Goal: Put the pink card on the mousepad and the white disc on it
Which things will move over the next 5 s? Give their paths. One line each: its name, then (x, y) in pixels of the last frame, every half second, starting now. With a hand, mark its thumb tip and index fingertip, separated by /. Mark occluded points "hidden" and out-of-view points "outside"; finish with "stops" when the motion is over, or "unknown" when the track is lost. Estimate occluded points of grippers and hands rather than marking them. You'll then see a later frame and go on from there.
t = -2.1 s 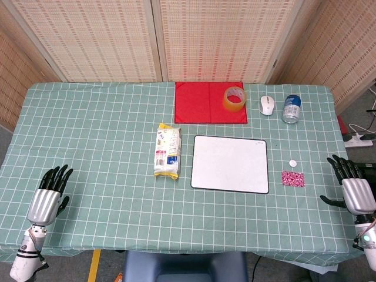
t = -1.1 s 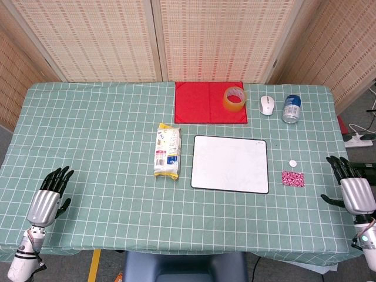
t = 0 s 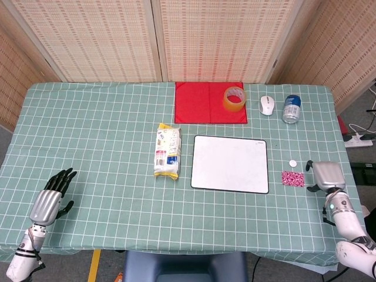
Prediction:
pink patterned card: (293, 179) (293, 179) (293, 179) (293, 179) (293, 179) (293, 179) (293, 180) (288, 179) (256, 164) (233, 161) (230, 162)
right robot hand: (307, 188)/(307, 170) (301, 189)/(300, 173) (298, 187)/(298, 172) (298, 188)/(297, 172) (298, 188)/(296, 171) (297, 189)/(296, 172) (297, 189)/(296, 173) (294, 187)/(292, 172) (262, 172)/(258, 156) (240, 169)/(235, 151) (257, 166)/(254, 147)

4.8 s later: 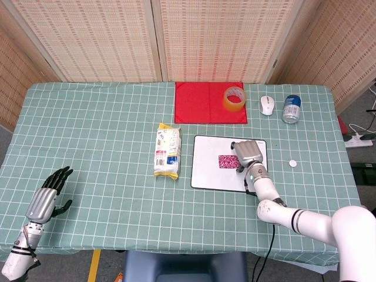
small white disc: (293, 163) (293, 163) (293, 163) (293, 163) (292, 163) (291, 163) (290, 163) (286, 160) (240, 157) (234, 160) (234, 162)
right robot hand: (237, 170)/(231, 148) (287, 159)/(288, 145) (291, 167)/(292, 156) (292, 168)/(293, 159) (292, 168)/(293, 158) (291, 168)/(292, 158) (289, 168)/(290, 158) (285, 166)/(285, 156) (240, 163)/(238, 153) (235, 166)/(233, 156) (236, 170)/(230, 145)

